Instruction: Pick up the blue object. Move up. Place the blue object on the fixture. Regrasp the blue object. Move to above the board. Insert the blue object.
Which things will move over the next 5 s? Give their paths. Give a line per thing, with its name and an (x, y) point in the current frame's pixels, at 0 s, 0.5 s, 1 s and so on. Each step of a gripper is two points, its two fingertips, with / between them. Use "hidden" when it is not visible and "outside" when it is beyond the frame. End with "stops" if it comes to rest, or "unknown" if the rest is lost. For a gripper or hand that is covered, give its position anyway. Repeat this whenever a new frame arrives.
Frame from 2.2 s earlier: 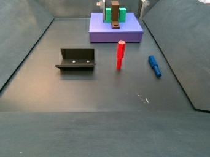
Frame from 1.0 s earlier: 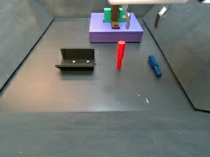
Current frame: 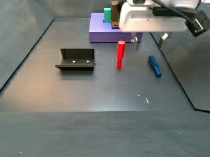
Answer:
blue cylindrical peg: (155, 66) (155, 66) (155, 66) (155, 66) (155, 66) (155, 66) (157, 67) (159, 66) (160, 65) (157, 58) (155, 49)
gripper: (134, 49)/(157, 49) (140, 54)/(162, 53) (140, 56)/(162, 56) (143, 60)/(165, 59) (143, 60)/(165, 60) (142, 61)/(163, 62) (148, 62)/(158, 62) (150, 62)/(160, 62) (150, 61)/(159, 61) (150, 56)/(160, 56) (153, 49)/(163, 49)

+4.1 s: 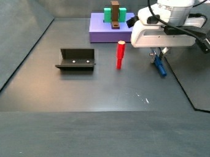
blue cylindrical peg: (160, 65) (157, 56) (154, 47) (149, 39) (137, 30) (124, 21) (111, 23) (98, 32) (88, 40) (80, 45) (72, 51)
gripper: (150, 61)/(160, 61) (152, 52)/(163, 51) (151, 47)/(161, 47) (138, 32)/(150, 32) (128, 16)/(142, 17) (117, 10)/(130, 13) (105, 10)/(118, 13) (92, 20)/(105, 23) (81, 30)/(92, 33) (71, 35)/(82, 38) (65, 42)/(76, 44)

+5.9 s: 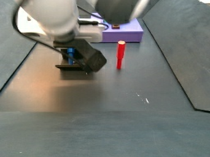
gripper: (65, 43)/(75, 44) (65, 44)/(76, 45) (65, 43)/(76, 45) (56, 38)/(80, 41) (46, 25)/(72, 31) (44, 27)/(69, 32) (43, 28)/(69, 32) (47, 28)/(72, 30) (50, 26)/(76, 26) (53, 25)/(79, 25) (57, 37)/(81, 35)

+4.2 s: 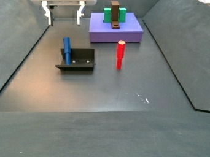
blue cylindrical peg: (67, 50) (67, 50) (67, 50) (67, 50) (68, 50) (68, 49) (68, 47) (69, 44) (65, 25) (59, 1) hidden
gripper: (51, 25)/(77, 25) (55, 30)/(80, 29) (57, 41)/(80, 39) (55, 47)/(78, 46) (54, 48)/(77, 47) (61, 47)/(71, 47) (64, 45)/(74, 44) (64, 45)/(74, 44) (58, 19)/(70, 18) outside outside

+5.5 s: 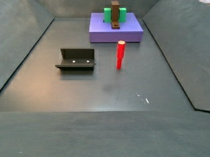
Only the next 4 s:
gripper: outside outside outside outside outside outside outside outside (110, 2)/(117, 2)

